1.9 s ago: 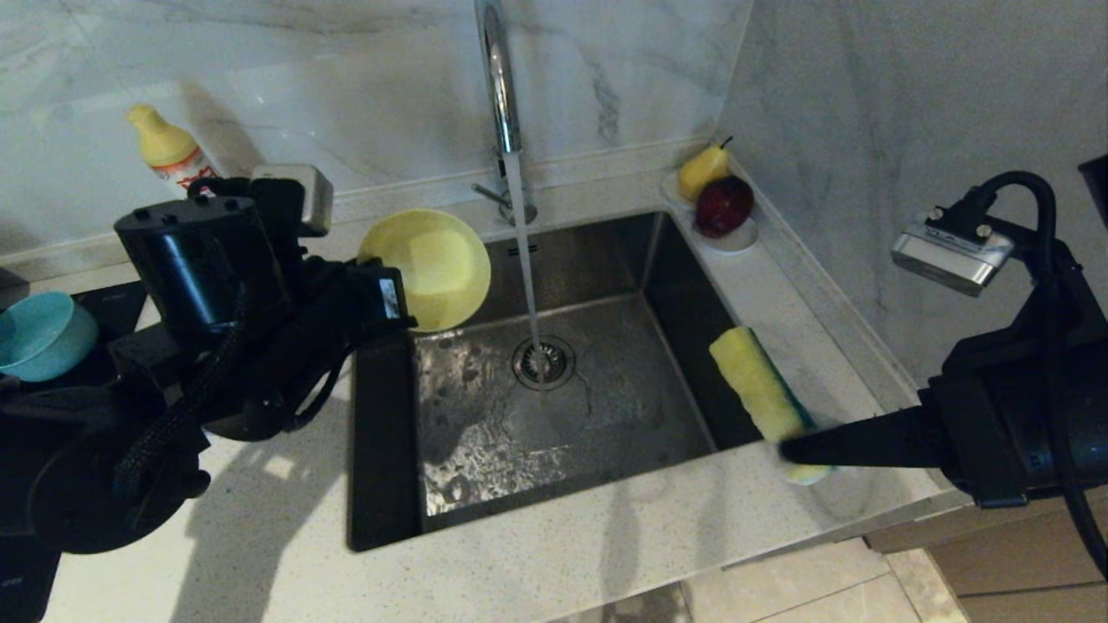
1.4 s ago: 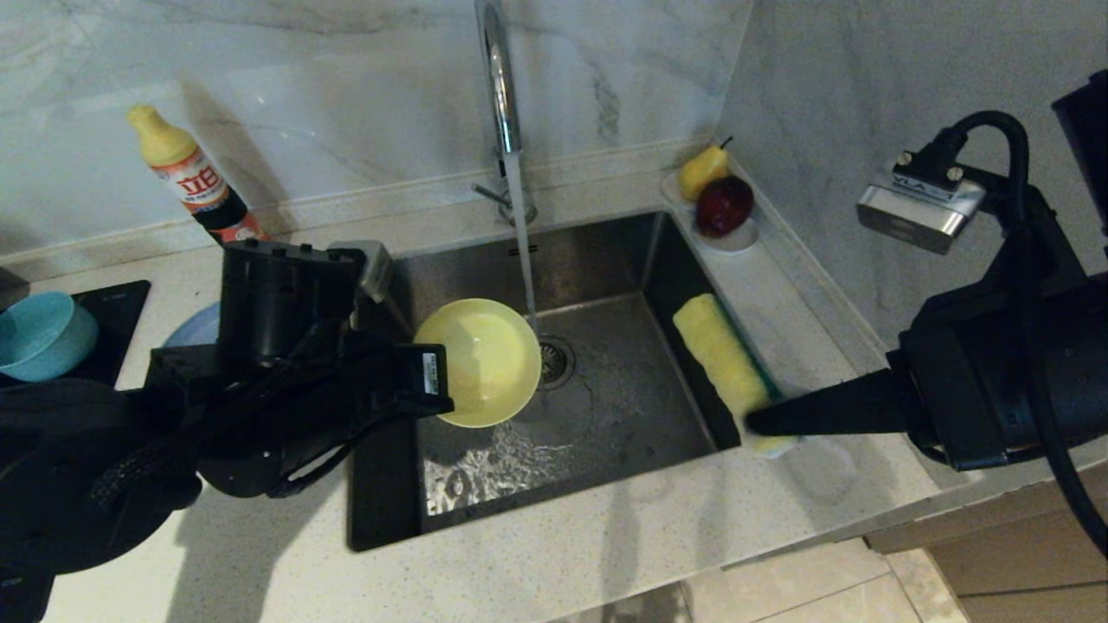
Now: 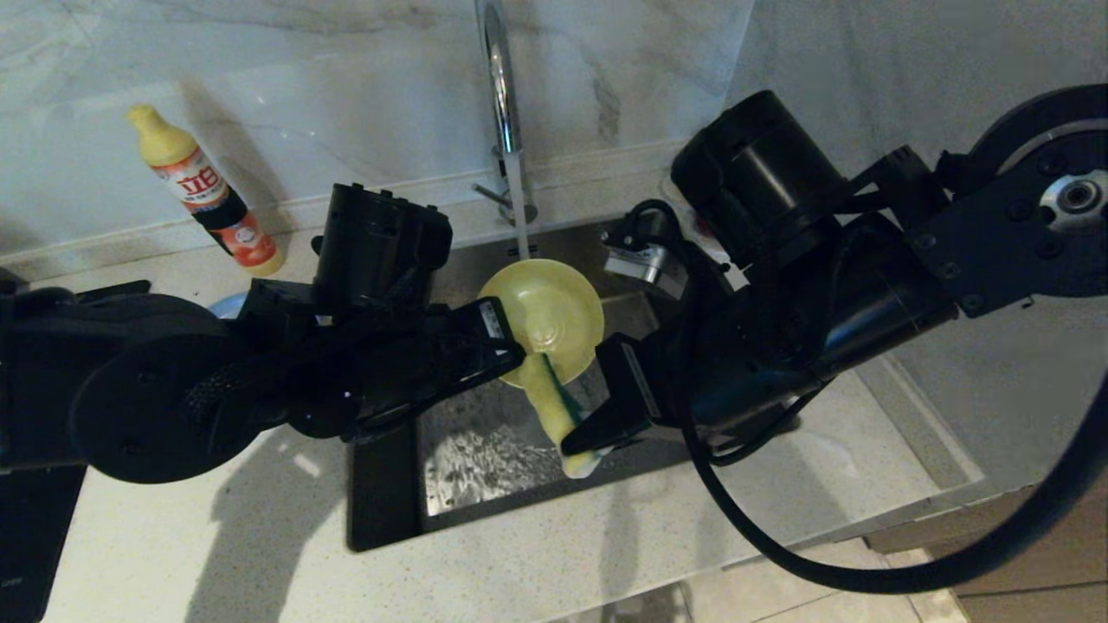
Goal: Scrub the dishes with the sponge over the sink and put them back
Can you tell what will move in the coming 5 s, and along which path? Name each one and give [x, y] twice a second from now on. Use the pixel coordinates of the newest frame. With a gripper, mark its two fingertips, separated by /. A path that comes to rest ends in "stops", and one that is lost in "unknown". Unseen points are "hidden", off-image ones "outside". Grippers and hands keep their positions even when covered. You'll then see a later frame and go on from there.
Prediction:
yellow bowl: [540, 324] [541, 323] [556, 346] [547, 355] [545, 358] [541, 336] [537, 323] [547, 351] [549, 361] [547, 360] [529, 328]
yellow and green sponge: [561, 414] [558, 409] [559, 395] [558, 368] [573, 337] [570, 349] [561, 362] [555, 363] [564, 347] [574, 333] [584, 337]
robot's left gripper: [487, 338]/[489, 338] [489, 338]/[490, 338] [501, 358]/[502, 357] [492, 367]/[493, 367] [490, 361]/[491, 361] [481, 335]/[483, 335] [480, 318]/[482, 318] [490, 346]/[492, 346] [491, 354]/[492, 354] [486, 355]/[488, 355] [469, 327]/[470, 327]
robot's right gripper: [560, 459]/[563, 460] [555, 453]/[558, 453] [555, 434]/[557, 434] [567, 406]/[569, 407] [585, 369]/[587, 370] [576, 382]/[578, 383] [555, 402]/[557, 403] [543, 393]/[545, 394] [567, 362]/[568, 363] [586, 347]/[588, 348] [591, 369]/[593, 370]

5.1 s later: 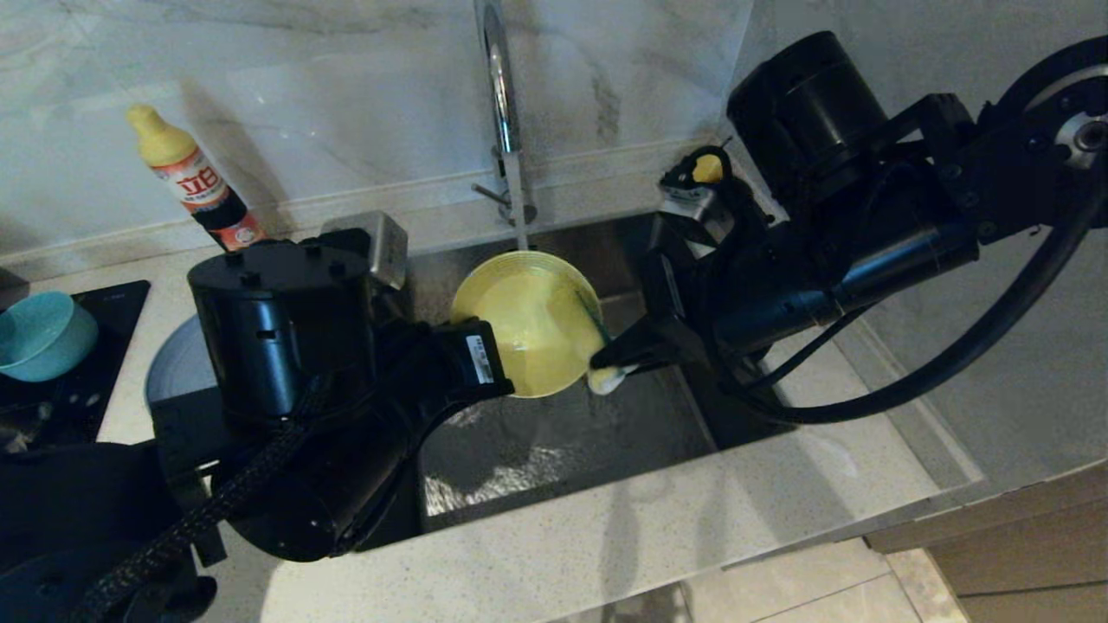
yellow bowl: [526, 324] [527, 334] [528, 345] [525, 342] [512, 323] [504, 320] [492, 328] [502, 331] [519, 329] [525, 351] [495, 347]
yellow and green sponge: [585, 337] [576, 339] [566, 340] [570, 328] [596, 324] [651, 297] [701, 300] [720, 303] stops
robot's left gripper: [467, 323]/[468, 323] [465, 304]/[466, 304] [470, 333]/[472, 333] [466, 339]/[467, 339] [455, 322]/[456, 322] [450, 322]/[451, 322] [441, 345]/[442, 345] [456, 353]/[457, 352] [481, 350]/[482, 349] [488, 373]/[489, 372] [463, 378]/[464, 377]
robot's right gripper: [588, 373]/[590, 374] [555, 405]/[557, 406] [544, 390]/[546, 391] [580, 356]/[582, 357] [601, 362]/[603, 363] [647, 341]/[649, 342] [713, 341]/[715, 342] [728, 346]/[730, 347] stops

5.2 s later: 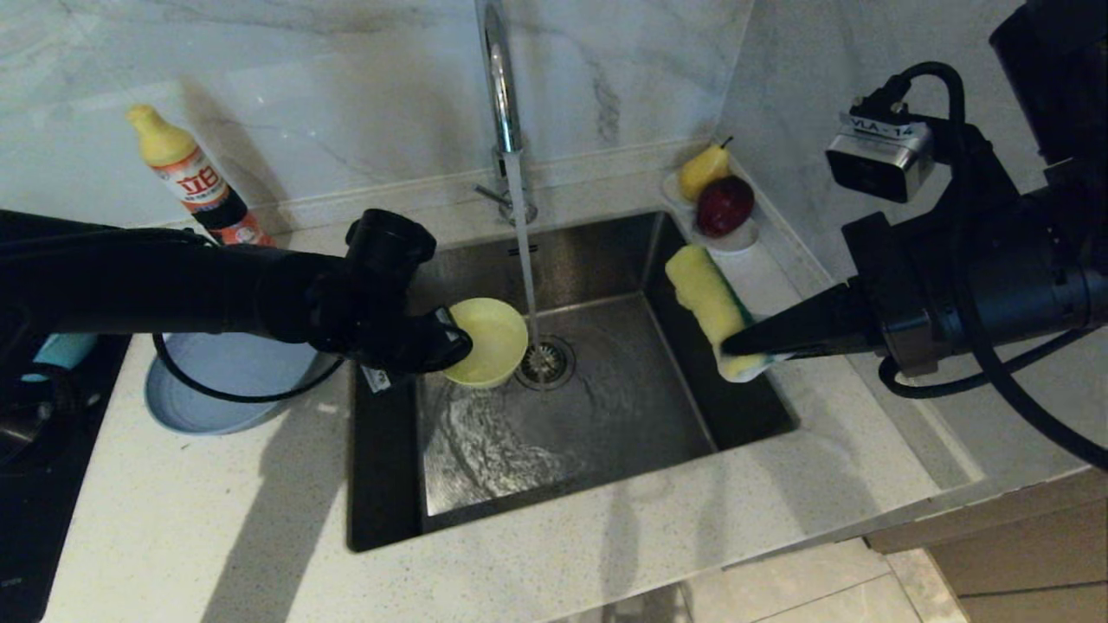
yellow bowl: [480, 343] [429, 267] [384, 201] [364, 154] [358, 120] [358, 125] [370, 221] [303, 259] [169, 270] [86, 337] [3, 403]
yellow and green sponge: [718, 313] [713, 324] [703, 334] [698, 339] [700, 338] [703, 344] [711, 363] [718, 370] [721, 380] [722, 390] [724, 400]
robot's left gripper: [440, 364]/[441, 363] [383, 282]/[384, 282] [327, 199]/[328, 199] [303, 162]/[304, 162] [306, 131]/[308, 130] [300, 122]/[301, 122] [333, 252]/[334, 251] [269, 298]/[270, 297] [93, 303]/[94, 302] outside outside
robot's right gripper: [727, 355]/[728, 356] [723, 373]/[725, 373] [709, 380]/[711, 381] [703, 380]/[704, 381] [707, 381]/[708, 382] [709, 385]/[711, 386] [719, 405]/[720, 406] [725, 417]/[727, 418] [732, 430]/[733, 430] [739, 442]/[741, 443] [732, 446]/[733, 447]

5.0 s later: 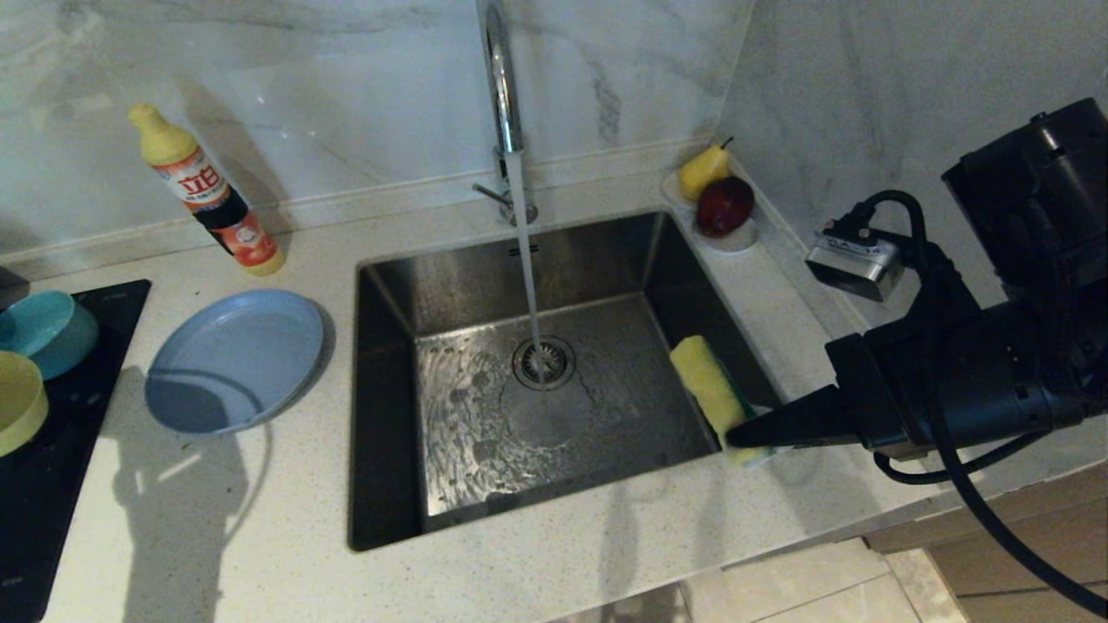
yellow bowl: [3, 403] [13, 446] [6, 445] [3, 441] stops
robot's left gripper: outside outside outside outside outside outside outside [45, 356]/[46, 354] [91, 397]/[139, 360] [106, 433]/[174, 381] [109, 450]/[186, 395]

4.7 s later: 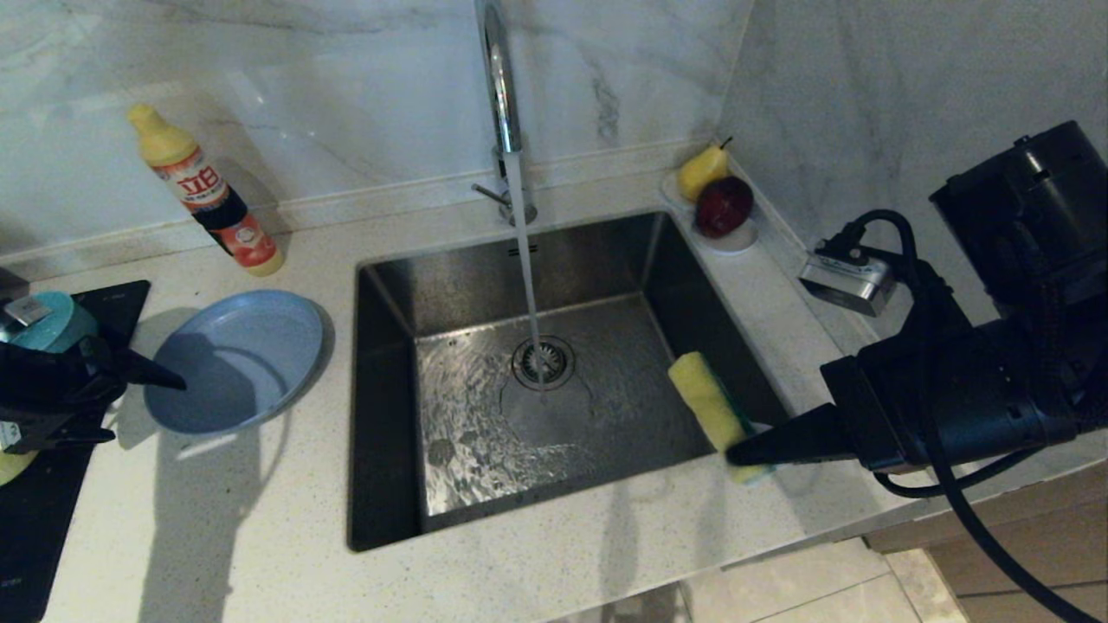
yellow and green sponge: [720, 417] [718, 420] [717, 422] [711, 423] [707, 425] [708, 427] [718, 421] [727, 421] [738, 433] stops
blue plate: [234, 360] [234, 360] [234, 360] [234, 360] [236, 359] [246, 354] [261, 337] [248, 286] [357, 273] [448, 286] [520, 305]
robot's left gripper: [108, 437]/[179, 383] [115, 456]/[192, 400] [134, 434]/[206, 377] [151, 425]/[217, 366] [164, 412]/[228, 355] [179, 402]/[214, 372] [185, 375]/[186, 374] [165, 327]/[166, 326] [269, 305]/[270, 304] [377, 313]/[377, 313] [439, 326]/[440, 325]
robot's right gripper: [732, 464]/[733, 464] [729, 469]/[731, 469] [728, 469]/[729, 469] [724, 472]/[725, 472] [715, 472]/[717, 472] [716, 473]/[717, 473] [729, 467]/[730, 467] [736, 469]/[737, 469] [747, 484]/[748, 484] [750, 484]/[752, 484] [756, 487]/[757, 487]

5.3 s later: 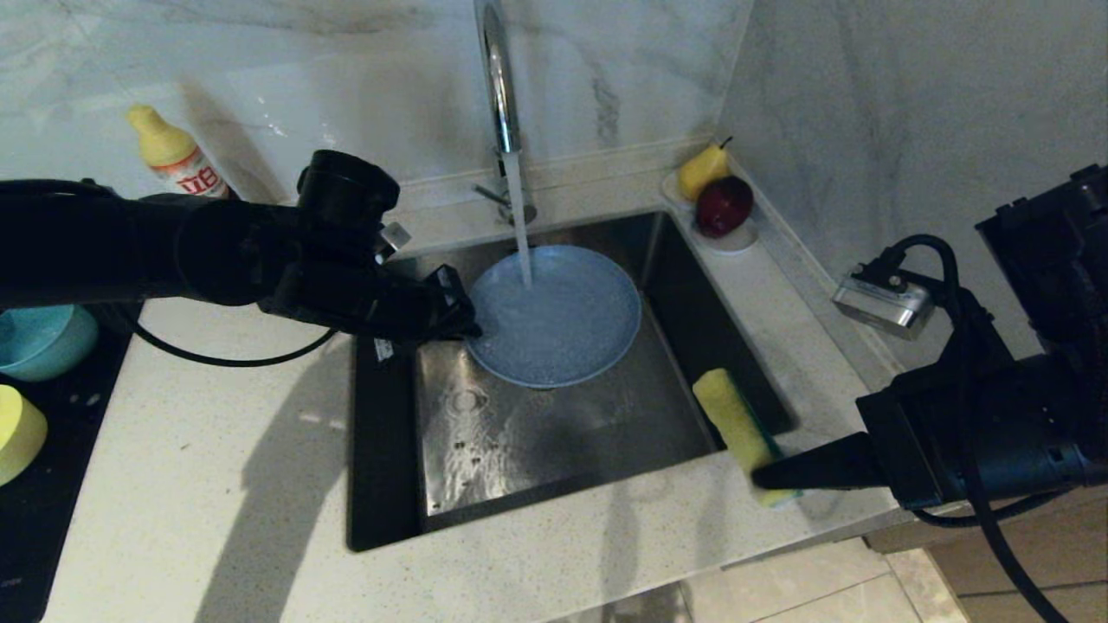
yellow and green sponge: [746, 436] [746, 434] [746, 436] [749, 438] [746, 436] [746, 430] [748, 387] [695, 337] [606, 333] [589, 340] [573, 347]
blue plate: [552, 317] [567, 336] [473, 292] [399, 235] [369, 181] [360, 182] [410, 304] [456, 362] [500, 351] [520, 359] [540, 368]
robot's left gripper: [472, 333]/[473, 332] [491, 351]/[492, 350] [398, 307]/[399, 307] [318, 254]/[319, 253] [274, 192]/[275, 191] [265, 200]/[266, 200] [309, 313]/[311, 313] [357, 350]/[358, 349] [397, 337]/[398, 337] [429, 347]/[430, 347] [436, 353]/[437, 352]
robot's right gripper: [757, 486]/[759, 486] [758, 485]/[759, 485] [757, 486]/[758, 486] [761, 488]/[762, 488] [758, 487]/[759, 487] [757, 482]/[758, 482] [771, 434]/[772, 434] [704, 380]/[705, 380] [603, 385]/[605, 385] [567, 405]/[569, 405] [574, 392]/[576, 391]

